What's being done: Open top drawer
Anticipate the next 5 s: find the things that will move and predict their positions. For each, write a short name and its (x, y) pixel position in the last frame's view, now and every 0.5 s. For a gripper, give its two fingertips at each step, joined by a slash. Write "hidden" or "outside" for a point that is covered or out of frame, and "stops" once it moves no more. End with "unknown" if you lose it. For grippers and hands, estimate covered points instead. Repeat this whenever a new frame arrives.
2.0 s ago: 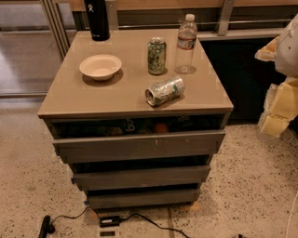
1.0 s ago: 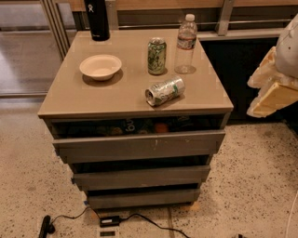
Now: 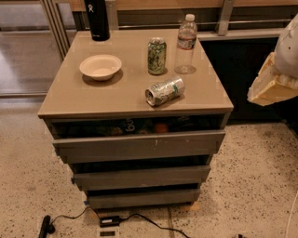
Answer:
robot gripper with yellow fingers: (249, 96)/(249, 100) (246, 104)/(246, 108) (238, 115)/(239, 119) (228, 128)/(229, 133) (214, 139)/(215, 143) (211, 140)/(212, 145) (204, 142)/(205, 146) (196, 140)/(196, 144) (187, 141)/(187, 144) (179, 142)/(179, 145) (176, 140)/(176, 144)

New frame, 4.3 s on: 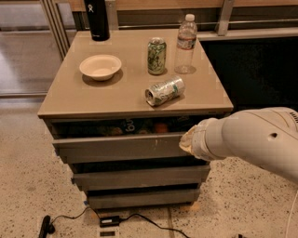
robot gripper with yellow fingers: (180, 142)/(180, 145) (177, 141)/(177, 144) (173, 139)/(174, 143) (171, 138)/(171, 141) (169, 135)/(169, 138) (167, 133)/(167, 136) (168, 132)/(168, 136) (168, 132)/(168, 135) (166, 127)/(167, 131) stops

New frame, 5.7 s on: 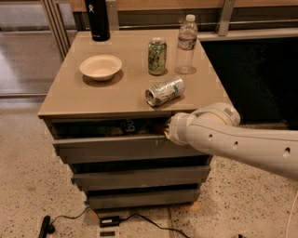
gray top drawer: (138, 139) (139, 142) (139, 144) stops
robot gripper with yellow fingers: (164, 129)/(165, 132) (163, 131)/(164, 135) (163, 132)/(163, 135) (170, 132)/(170, 135) (174, 133)/(175, 137) (175, 134)/(176, 138) (174, 132)/(175, 137) (175, 127)/(174, 148) (177, 119)/(176, 167) (175, 119)/(175, 165) (173, 120)/(174, 167)

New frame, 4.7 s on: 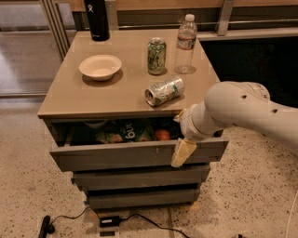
robot gripper with yellow fingers: (174, 119)/(174, 165) (173, 120)/(173, 168) (174, 120)/(175, 172) (175, 122)/(176, 177) (175, 124)/(176, 180) (174, 127)/(175, 182) (173, 129)/(175, 184) (173, 130)/(175, 182) (174, 131)/(178, 182) (175, 132)/(180, 182) (177, 134)/(182, 184)

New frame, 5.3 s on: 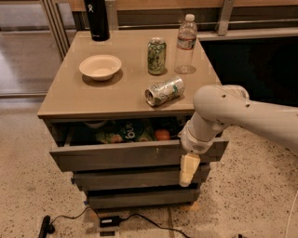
gray top drawer: (139, 145) (139, 146) (139, 149) (140, 152) (140, 155) (140, 156) (140, 157) (140, 156) stops
robot gripper with yellow fingers: (178, 135)/(184, 185) (180, 137)/(186, 190) (183, 141)/(191, 195) (188, 146)/(198, 200) (192, 152)/(204, 206) (199, 159)/(215, 213) (201, 161)/(219, 215) (199, 157)/(216, 208) (201, 152)/(217, 202) (206, 147)/(221, 197) (210, 141)/(225, 192)

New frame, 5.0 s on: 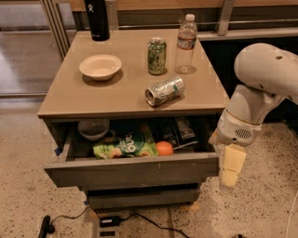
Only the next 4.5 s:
robot gripper with yellow fingers: (210, 141)/(225, 192) (206, 138)/(221, 193) (202, 135)/(217, 195) (200, 144)/(210, 186) (200, 155)/(205, 174) (200, 162)/(202, 166) (199, 161)/(201, 165) (196, 155)/(197, 159) (192, 150)/(193, 154) (189, 148)/(191, 152)

